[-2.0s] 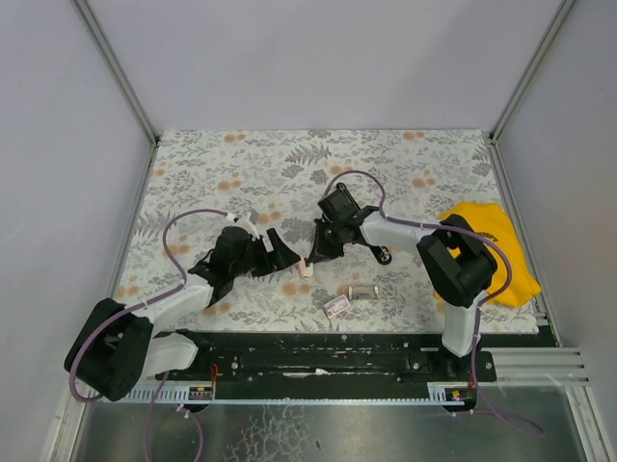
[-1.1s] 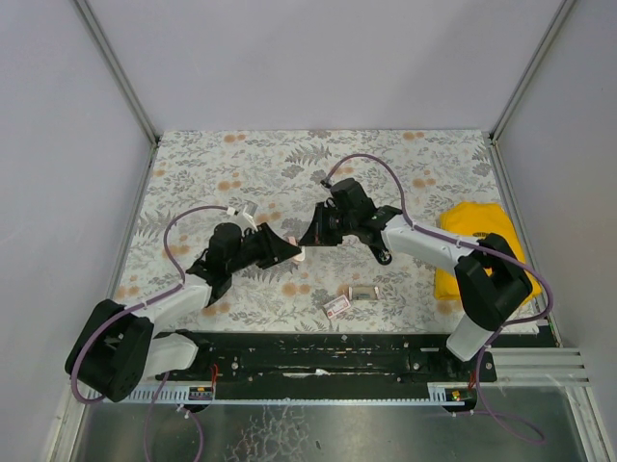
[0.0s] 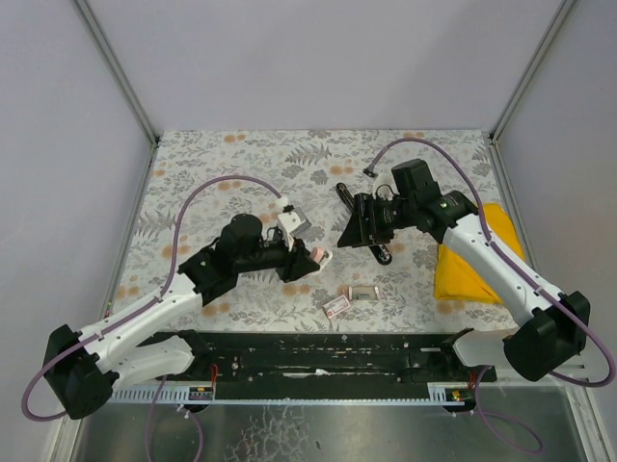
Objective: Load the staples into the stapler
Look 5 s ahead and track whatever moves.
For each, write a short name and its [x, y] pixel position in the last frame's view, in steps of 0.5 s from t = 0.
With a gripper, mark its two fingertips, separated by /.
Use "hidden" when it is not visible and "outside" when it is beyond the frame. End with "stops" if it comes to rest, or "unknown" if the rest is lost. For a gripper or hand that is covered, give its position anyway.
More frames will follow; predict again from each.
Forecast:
small pink and white stapler: [320, 259] [322, 267] [323, 267] [321, 269] [318, 271] [316, 271] [311, 269] hidden hidden hidden [315, 257]
robot's left gripper: [318, 262]/[321, 267] [319, 270]/[322, 276] [320, 271]/[323, 278] [320, 272]/[323, 279] [316, 275]/[319, 282] [314, 276]/[317, 282] [307, 258]/[328, 285] [307, 250]/[334, 251] [307, 258]/[334, 255] [296, 257]/[321, 253] [274, 266]/[298, 259]
robot's right gripper: [338, 244]/[351, 245] [335, 257]/[340, 259] [332, 261]/[336, 263] [330, 270]/[334, 272] [325, 272]/[328, 274] [324, 273]/[324, 274] [326, 265]/[326, 265] [333, 259]/[333, 259] stops

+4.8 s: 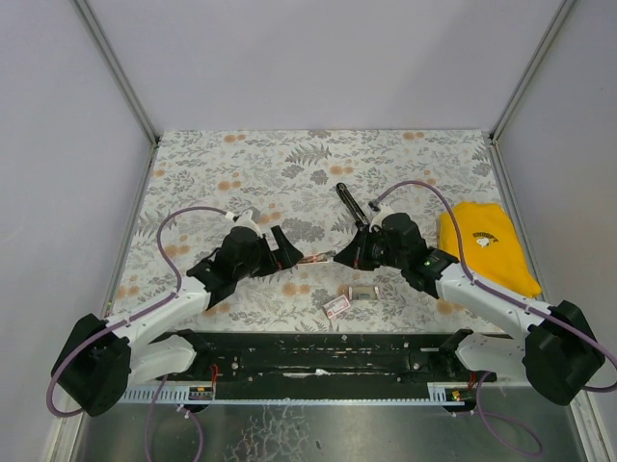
small pink and white stapler: [315, 258] [314, 254] [326, 244] [331, 247] [337, 250] stops
robot's left gripper: [278, 262]/[302, 255] [270, 260]/[294, 252] [249, 254]/[275, 247] [246, 253]/[272, 246] [243, 256]/[270, 249] [244, 212]/[274, 211] [237, 209]/[268, 209] [227, 208]/[260, 207] stops
robot's right gripper: [336, 258]/[336, 258] [334, 253]/[334, 253] [343, 247]/[343, 247] [344, 253]/[349, 257] [351, 258]/[363, 265] [363, 258]/[380, 261] [354, 285]/[369, 282] [349, 295]/[364, 291] [349, 295]/[359, 292] [352, 296]/[360, 293] [352, 291]/[358, 289]

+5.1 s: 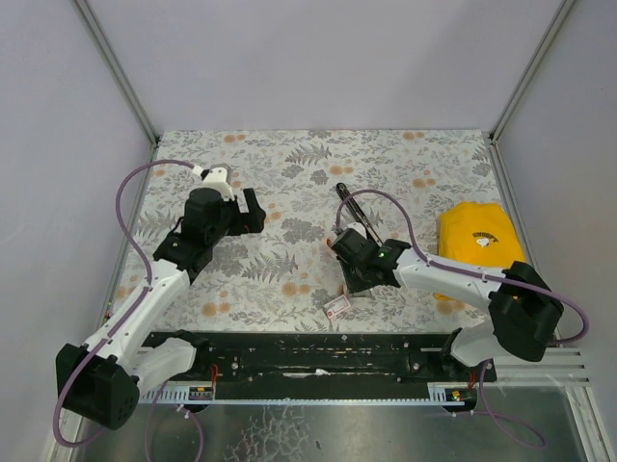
robot's left gripper: [234, 213]/[265, 212] [274, 249]/[297, 247] [313, 281]/[328, 273] [333, 273]/[342, 268] [338, 282]/[344, 280] [341, 286]/[344, 285] [343, 289]/[345, 288] stops

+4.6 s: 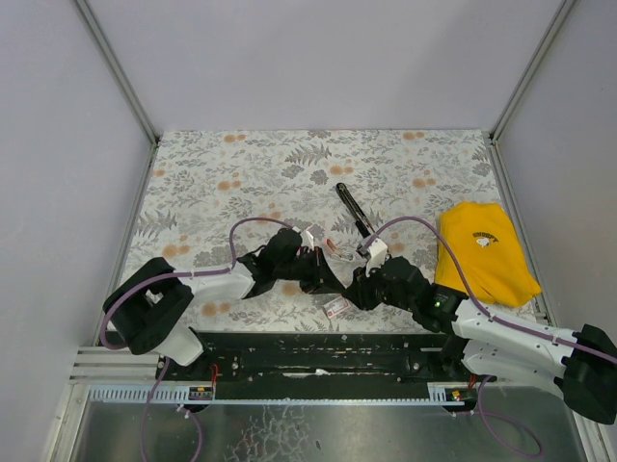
robot's left gripper: [346, 292]/[346, 291] [340, 287]/[340, 287] [292, 247]/[298, 245] [259, 237]/[265, 234] [253, 231]/[260, 229] [286, 244]/[298, 245] [311, 264]/[321, 270] [319, 270]/[328, 276] [327, 275]/[333, 280] [335, 287]/[342, 291] [264, 220]/[282, 218]
robot's right gripper: [343, 292]/[348, 289] [338, 289]/[343, 286] [319, 271]/[323, 268] [318, 268]/[323, 265] [321, 277]/[332, 271] [334, 255]/[354, 248] [358, 263]/[378, 263] [358, 266]/[378, 267] [359, 266]/[378, 267] [357, 266]/[376, 267] [331, 266]/[345, 260]

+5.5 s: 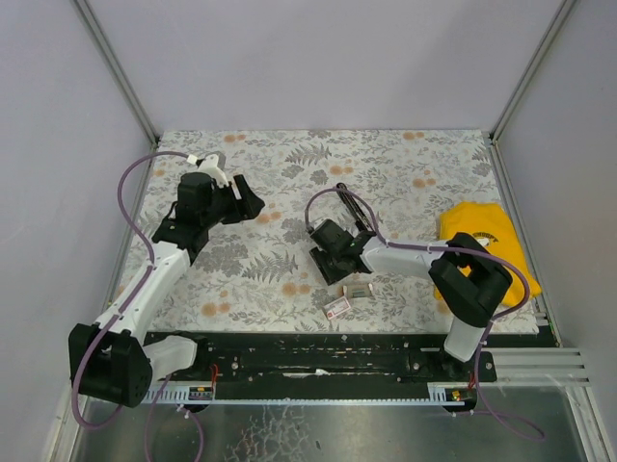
robot's left gripper: [244, 205]/[264, 202] [243, 209]/[263, 206] [246, 213]/[265, 211] [256, 219]/[275, 217] [296, 216]/[311, 217] [316, 239]/[330, 239] [327, 242]/[333, 242] [333, 239]/[335, 240] [336, 247]/[338, 248] stops
robot's right gripper: [327, 279]/[337, 273] [327, 279]/[334, 275] [328, 279]/[333, 276] [332, 278]/[336, 276] [353, 259]/[357, 258] [359, 252]/[363, 252] [362, 256]/[366, 255] [353, 251]/[357, 249] [343, 254]/[346, 252] stops

